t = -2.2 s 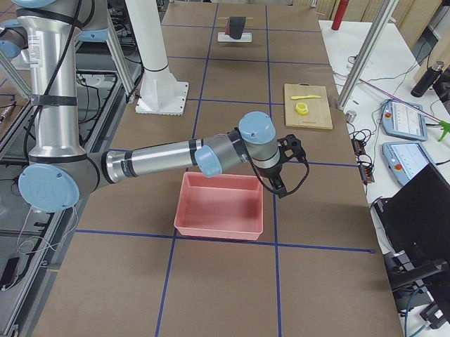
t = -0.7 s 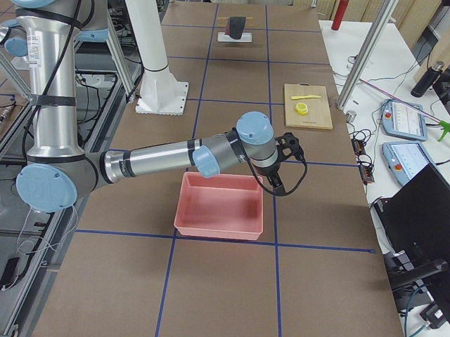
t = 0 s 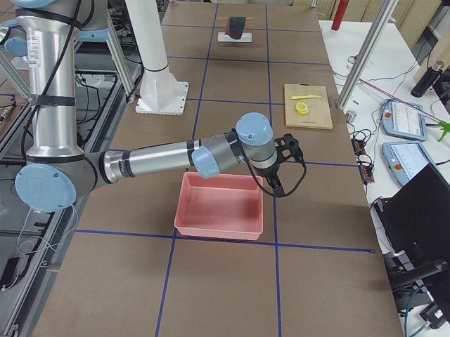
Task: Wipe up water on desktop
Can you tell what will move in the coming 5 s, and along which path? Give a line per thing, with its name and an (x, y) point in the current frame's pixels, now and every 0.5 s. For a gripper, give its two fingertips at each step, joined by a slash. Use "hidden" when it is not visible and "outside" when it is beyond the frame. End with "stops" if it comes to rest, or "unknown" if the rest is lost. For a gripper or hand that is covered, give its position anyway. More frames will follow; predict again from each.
robot's left gripper: outside outside outside outside/(252, 2) (245, 11)/(247, 15) (240, 19)/(242, 22) (238, 22)/(238, 22) (236, 20)/(236, 21) (235, 20)/(236, 21) (235, 20)/(235, 20) (236, 13)/(236, 13)
robot's right gripper: (267, 171)/(278, 192) (260, 176)/(271, 198) (253, 169)/(261, 190) (251, 163)/(257, 184) (251, 163)/(258, 184) (251, 163)/(257, 184) (250, 163)/(257, 184) (250, 163)/(257, 184) (250, 163)/(257, 184) (250, 163)/(256, 184) (253, 159)/(259, 180)

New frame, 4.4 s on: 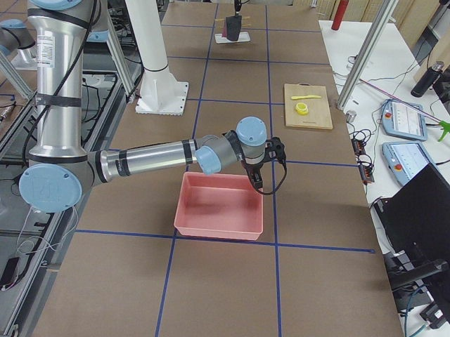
dark grey cloth: (233, 28) (242, 30) (251, 32) (261, 34) (260, 51) (252, 59) (245, 63) (240, 64) (240, 62) (240, 69) (237, 95)
robot's left gripper: (235, 20)/(235, 20) (234, 15)/(234, 15) (252, 9)/(252, 9) (264, 28)/(264, 28) (261, 44)/(262, 44) (255, 49)/(255, 49) (248, 51)/(248, 51) (243, 52)/(244, 52) (243, 51)/(244, 51) (249, 34)/(260, 31) (262, 16)/(273, 11)
robot's right gripper: (250, 163)/(256, 184) (251, 162)/(257, 183) (260, 131)/(264, 149) (251, 89)/(254, 105) (235, 67)/(240, 81) (233, 60)/(239, 72) (232, 59)/(239, 71) (233, 61)/(237, 70) (235, 64)/(235, 65) (232, 71)/(233, 72) (229, 96)/(229, 97)

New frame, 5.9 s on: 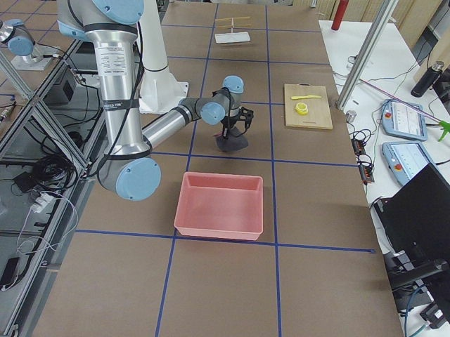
dark grey cloth: (232, 141) (235, 115) (238, 94) (238, 114) (238, 120) (236, 111) (236, 118) (238, 125) (244, 135) (246, 149) (238, 178)
robot's left gripper: (275, 5)/(283, 3) (275, 5)/(283, 3) (276, 5)/(283, 4) (276, 6)/(283, 4) (276, 6)/(283, 4) (276, 6)/(283, 5) (277, 6)/(283, 6) (277, 6)/(283, 5) (277, 6)/(284, 5) (277, 1)/(282, 1) outside
robot's right gripper: (226, 135)/(226, 136) (230, 101)/(230, 102) (232, 93)/(232, 93) (234, 121)/(234, 122) (232, 117)/(232, 118) (230, 93)/(230, 93) (231, 109)/(231, 110) (232, 119)/(232, 119) (240, 113)/(239, 114) (240, 148)/(240, 149) (228, 184)/(228, 185)

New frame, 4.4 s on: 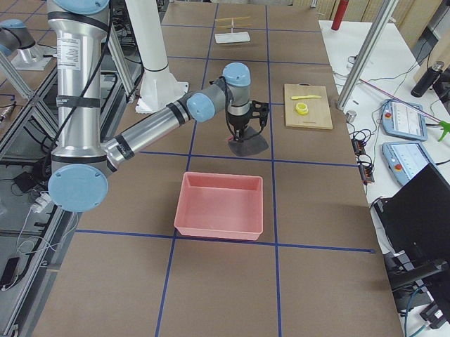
dark grey cloth: (248, 143) (240, 172) (234, 198) (233, 211) stops
robot's left gripper: (277, 3)/(282, 3) outside outside outside outside/(253, 1) outside/(254, 2) outside/(254, 2) outside/(253, 3) (250, 2)/(249, 6) (246, 6)/(245, 10) (244, 7)/(243, 11)
robot's right gripper: (240, 139)/(240, 140) (231, 180)/(231, 181) (226, 189)/(226, 190) (227, 178)/(227, 191) (229, 172)/(229, 192) (231, 168)/(232, 188) (234, 171)/(237, 192) (242, 166)/(246, 186) (244, 168)/(248, 188) (242, 171)/(246, 190) (240, 171)/(244, 191)

